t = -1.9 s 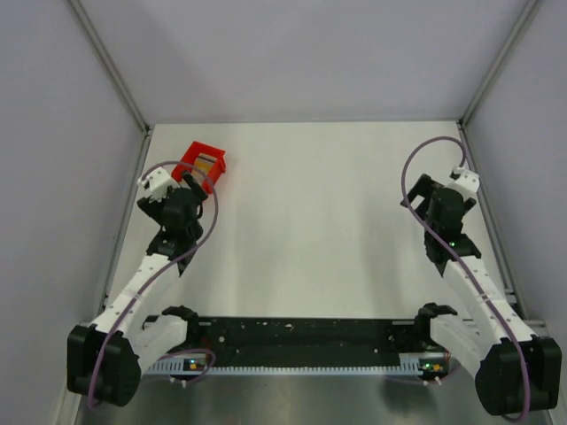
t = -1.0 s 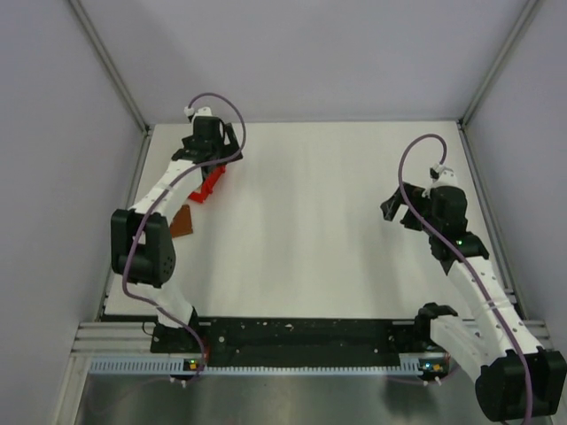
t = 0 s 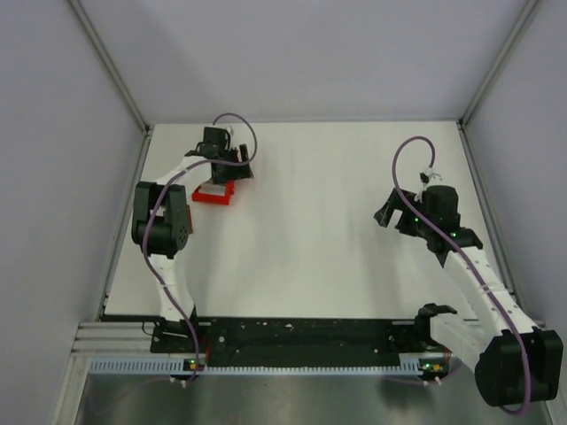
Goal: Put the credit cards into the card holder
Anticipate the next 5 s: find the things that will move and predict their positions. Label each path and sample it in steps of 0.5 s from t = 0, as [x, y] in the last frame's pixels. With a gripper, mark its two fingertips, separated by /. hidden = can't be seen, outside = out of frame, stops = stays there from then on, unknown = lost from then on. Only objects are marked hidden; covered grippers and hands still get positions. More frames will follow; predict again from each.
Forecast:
red plastic bin of cards: [215, 176] [252, 188] [288, 200] [306, 206] stops
brown leather card holder: [178, 222] [178, 222] [178, 222] [178, 222] [178, 222] [181, 222] [236, 232] [281, 269] [282, 270] [282, 270] [287, 272]
robot's left gripper: [232, 181]/[252, 176] [273, 192]/[288, 192] [314, 210]/[331, 212] [270, 174]/[298, 174] [164, 215]/[189, 201] [173, 226]/[196, 214] [230, 234]/[251, 232] [259, 274]/[281, 280] [250, 247]/[276, 248] [262, 256]/[281, 255] [269, 268]/[281, 267]
robot's right gripper: [376, 215]/[403, 222] [379, 219]/[407, 227] [387, 218]/[416, 227] [378, 222]/[405, 232] [370, 224]/[395, 233] [367, 225]/[390, 234] [363, 231]/[385, 241] [364, 237]/[384, 250] [320, 281]/[339, 287] [289, 278]/[303, 285] [291, 272]/[303, 280]

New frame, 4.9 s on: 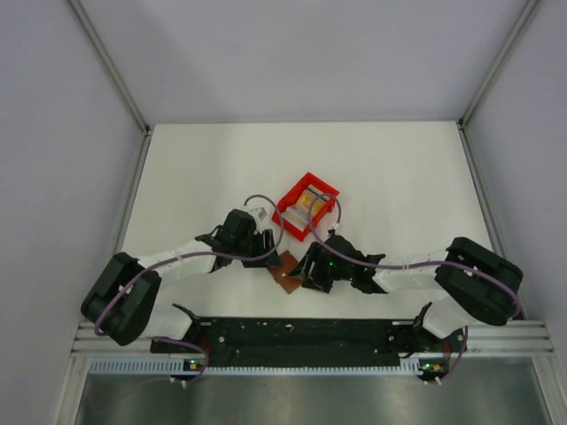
red plastic bin of cards: [306, 206] [306, 206] [306, 206] [306, 206] [306, 206] [314, 208] [322, 209] stops
robot's left gripper: [269, 265]/[282, 264] [277, 291]/[287, 290] [264, 282]/[281, 281] [263, 250]/[286, 252] [259, 260]/[282, 261] [258, 262]/[281, 263] [260, 261]/[282, 263] [263, 270]/[284, 271] [267, 277]/[284, 276] [246, 276]/[269, 273] [238, 272]/[261, 265]
robot's right gripper: [289, 274]/[302, 282] [281, 256]/[298, 260] [288, 247]/[308, 245] [314, 207]/[341, 213] [324, 193]/[349, 202] [340, 201]/[367, 206] [346, 194]/[373, 197] [314, 275]/[332, 279] [290, 272]/[302, 276] [298, 281]/[310, 284] [278, 294]/[290, 296]

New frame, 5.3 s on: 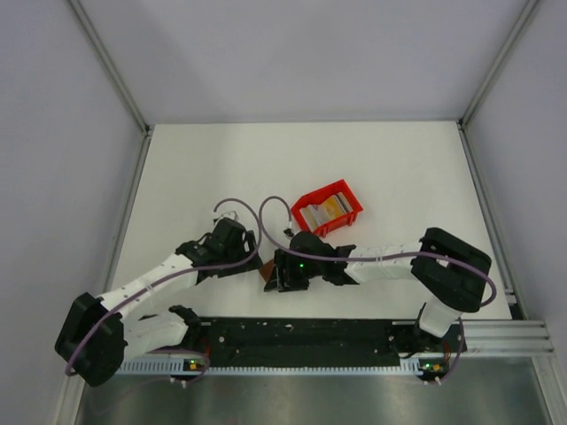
brown leather card holder: [278, 271] [280, 270] [281, 269] [282, 269] [284, 268] [284, 269] [291, 272] stops
robot's left gripper: [238, 270]/[261, 264] [256, 270]/[277, 268] [259, 275]/[276, 273] [262, 274]/[274, 273] [266, 273]/[271, 272] [268, 270]/[271, 270] [276, 269]/[277, 268] [276, 271]/[278, 271] [275, 271]/[277, 271] [255, 268]/[272, 264] [267, 254]/[287, 253]
robot's right gripper: [266, 289]/[278, 289] [290, 271]/[300, 270] [287, 275]/[294, 273] [285, 276]/[290, 275] [281, 277]/[285, 277] [282, 278]/[282, 278] [286, 283]/[286, 283] [286, 307]/[289, 302] [286, 307]/[289, 303] [297, 289]/[306, 288] [302, 287]/[313, 292]

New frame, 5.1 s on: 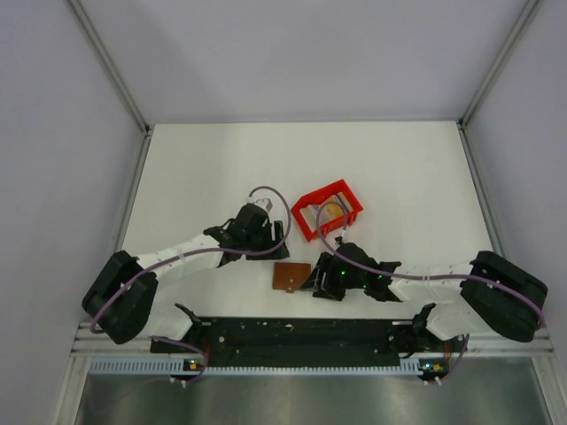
brown leather card holder: [291, 276] [286, 270] [282, 265] stops
robot's left gripper: [268, 255]/[288, 254] [271, 261]/[289, 260] [260, 276]/[277, 272] [251, 265]/[269, 261] [269, 263]/[271, 263] [275, 267]/[275, 267] [277, 266]/[277, 266] [275, 267]/[275, 267] [260, 272]/[265, 271] [252, 261]/[268, 257] [250, 262]/[268, 258]
robot's right gripper: [301, 288]/[312, 293] [292, 281]/[303, 288] [285, 257]/[296, 261] [293, 256]/[299, 257] [281, 256]/[283, 256] [284, 264]/[285, 264] [298, 274]/[298, 274] [300, 275]/[300, 275] [300, 265]/[304, 264] [298, 206]/[310, 205] [304, 218]/[316, 215]

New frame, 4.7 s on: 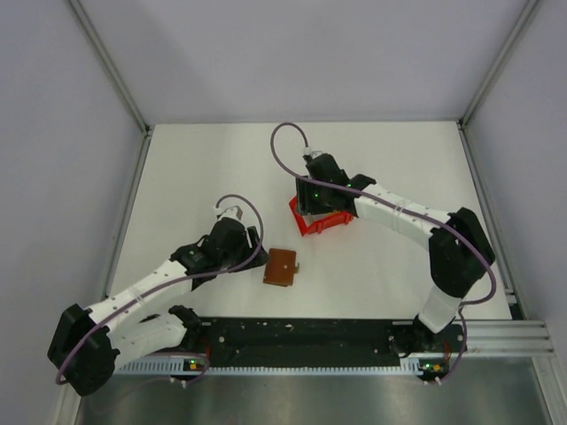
red plastic bin of cards: [322, 209] [327, 217] [332, 225] [337, 234] [337, 231] [338, 228] [338, 228] [335, 229] stops
robot's left gripper: [250, 262]/[268, 257] [249, 262]/[268, 258] [251, 262]/[269, 258] [252, 263]/[270, 259] [252, 264]/[270, 260] [252, 264]/[271, 260] [265, 259]/[283, 257] [269, 257]/[286, 255] [279, 253]/[295, 252] [300, 250]/[314, 247] [308, 247]/[317, 244]
robot's right gripper: [298, 210]/[311, 208] [311, 226]/[322, 223] [325, 240]/[338, 235] [314, 240]/[325, 237] [310, 225]/[321, 222] [313, 219]/[328, 216] [316, 232]/[335, 226] [316, 234]/[330, 229] [315, 234]/[329, 230] [316, 235]/[331, 231] [318, 233]/[326, 231]

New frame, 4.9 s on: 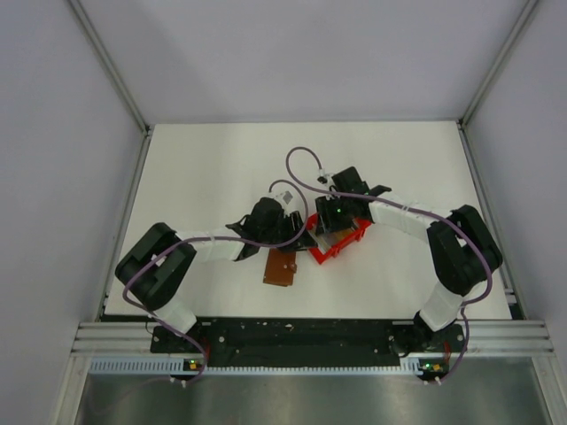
red plastic bin of cards: [337, 233] [338, 232] [338, 230] [342, 227] [348, 226] [354, 224] stops
grey credit card with dark stripe: hidden hidden hidden hidden hidden hidden hidden hidden [355, 217] [347, 214] [332, 219]
robot's left gripper: [308, 247]/[317, 244] [309, 248]/[316, 245] [309, 247]/[316, 246] [310, 246]/[317, 244] [311, 245]/[318, 243] [311, 245]/[318, 243] [312, 245]/[318, 243] [310, 245]/[317, 244] [293, 229]/[305, 229] [281, 234]/[298, 234] [250, 234]/[272, 229]
robot's right gripper: [318, 233]/[326, 231] [319, 231]/[323, 230] [324, 227]/[326, 227] [331, 223]/[335, 222] [336, 222]/[341, 221] [347, 219]/[352, 218] [357, 220]/[360, 219] [358, 220]/[358, 220] [357, 219]/[357, 219] [353, 212]/[353, 212] [326, 237]/[326, 237]

